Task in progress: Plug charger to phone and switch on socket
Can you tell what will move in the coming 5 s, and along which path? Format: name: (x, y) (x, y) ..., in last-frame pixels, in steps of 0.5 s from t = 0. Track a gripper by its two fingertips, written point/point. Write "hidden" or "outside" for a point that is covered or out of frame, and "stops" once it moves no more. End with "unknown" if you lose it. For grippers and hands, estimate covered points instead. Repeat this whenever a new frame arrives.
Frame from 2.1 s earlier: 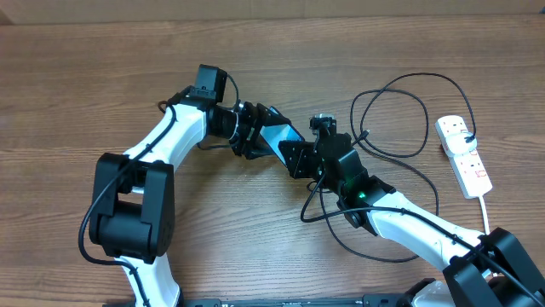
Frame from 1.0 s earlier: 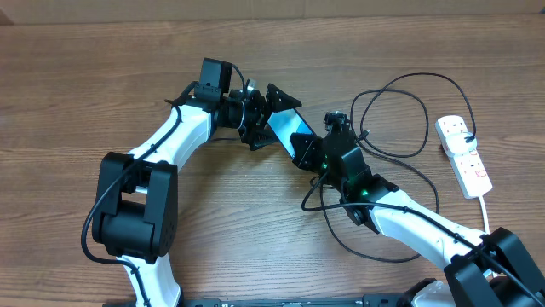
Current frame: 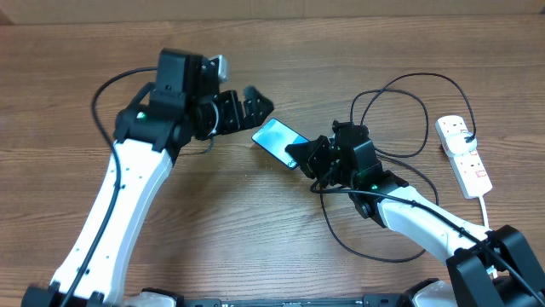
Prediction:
blue-screen smartphone: (282, 143) (267, 146) (253, 148) (238, 150) (237, 152) (235, 153) (233, 156) (229, 161) (227, 159) (223, 153) (217, 150)
robot's left gripper: (229, 118)/(266, 108) (197, 128)/(244, 130) (148, 160)/(202, 156) (157, 202)/(197, 176) (213, 182)/(233, 148) (197, 178)/(206, 142) (208, 171)/(214, 142) (214, 162)/(219, 140) (221, 159)/(223, 144) (222, 152)/(222, 151) (213, 146)/(213, 146)
robot's right gripper: (289, 151)/(289, 151) (287, 153)/(287, 153) (262, 156)/(262, 156) (251, 158)/(251, 158) (249, 161)/(249, 161) (249, 154)/(249, 155) (240, 165)/(240, 165) (233, 166)/(233, 166) (233, 165)/(233, 166) (234, 161)/(234, 162) (233, 159)/(235, 185)

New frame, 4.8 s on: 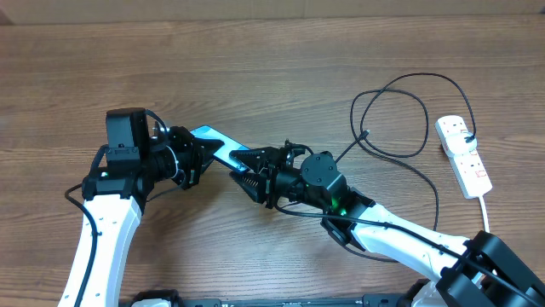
blue-screen smartphone: (220, 149) (214, 151) (213, 154) (230, 162) (233, 161) stops
robot's left gripper: (221, 147)/(221, 147) (203, 146)/(203, 146) (212, 151)/(212, 150) (230, 159)/(230, 159) (233, 156)/(233, 156) stops
robot's right gripper: (233, 156)/(233, 174) (247, 167)/(252, 197) (255, 153)/(269, 182) (271, 159)/(293, 182) (325, 164)/(355, 189) (361, 153)/(388, 180) (346, 143)/(369, 162) (338, 141)/(351, 149) (346, 154)/(346, 154) (320, 172)/(351, 191) (318, 158)/(347, 176)

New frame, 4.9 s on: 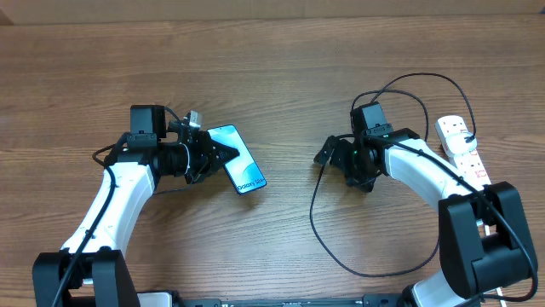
blue-screen smartphone: (237, 159) (237, 159) (237, 159) (237, 159) (237, 161) (238, 162) (238, 162) (238, 160) (242, 150) (251, 141) (260, 133)
black charger cable: (393, 166) (393, 166) (393, 166) (393, 166) (393, 166) (393, 166) (393, 166) (393, 167) (393, 170) (392, 173) (390, 177)
robot's left gripper: (236, 155)/(236, 155) (235, 155)/(236, 155) (236, 155)/(236, 155) (236, 155)/(236, 155) (236, 155)/(236, 155) (236, 158)/(236, 158) (236, 158)/(236, 157) (236, 157)/(236, 157) (241, 145)/(241, 145) (246, 119)/(246, 119) (260, 127)/(260, 127)
robot's right gripper: (318, 160)/(348, 179) (318, 165)/(337, 174) (316, 155)/(337, 161) (317, 160)/(333, 165) (315, 156)/(331, 161) (315, 154)/(329, 159) (316, 155)/(328, 159) (324, 162)/(324, 162) (318, 174)/(318, 174) (319, 197)/(319, 197) (293, 215)/(293, 215)

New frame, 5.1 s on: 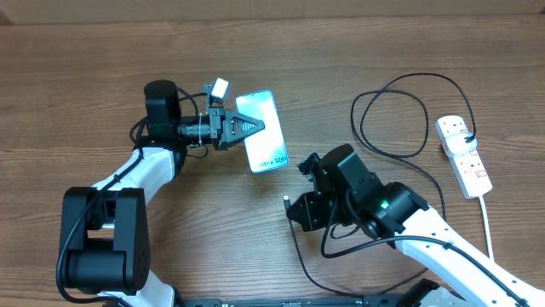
blue-screen smartphone: (261, 131) (262, 131) (250, 131) (236, 130) (230, 130) stops
robot's left gripper: (262, 128)/(262, 128) (263, 129)/(263, 128) (241, 120)/(241, 120) (236, 126)/(236, 126) (228, 126)/(228, 126) stops
robot's right gripper: (290, 214)/(290, 214) (285, 205)/(285, 205) (287, 201)/(303, 199) (272, 198)/(287, 196) (274, 196)/(287, 196) (283, 196)/(283, 196) (342, 175)/(342, 175) (325, 173)/(354, 181) (335, 177)/(335, 177) (317, 180)/(317, 180) (280, 193)/(280, 193)

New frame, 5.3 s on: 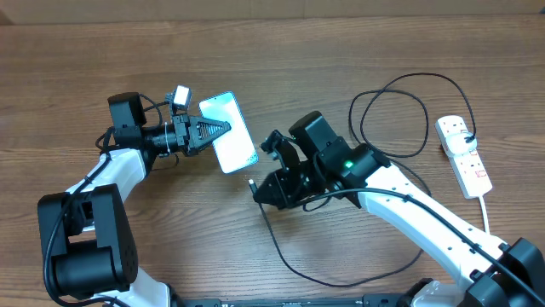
robot's right gripper: (258, 197)/(258, 197) (255, 191)/(255, 191) (253, 189)/(253, 189) (252, 188)/(252, 188) (252, 187)/(252, 187) stops

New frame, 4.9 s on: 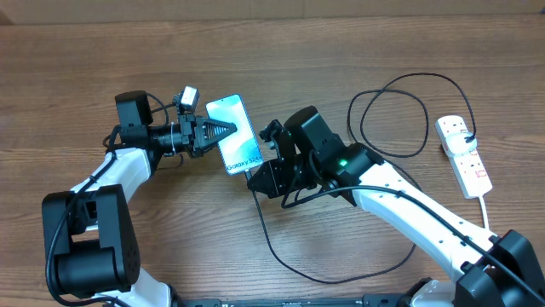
robot's right gripper: (252, 184)/(252, 184) (251, 181)/(264, 177) (250, 197)/(271, 192) (256, 225)/(275, 225) (257, 248)/(272, 241) (263, 227)/(298, 218) (254, 202)/(271, 199) (247, 199)/(260, 197) (255, 191)/(256, 191) (248, 190)/(248, 190) (247, 190)/(247, 190)

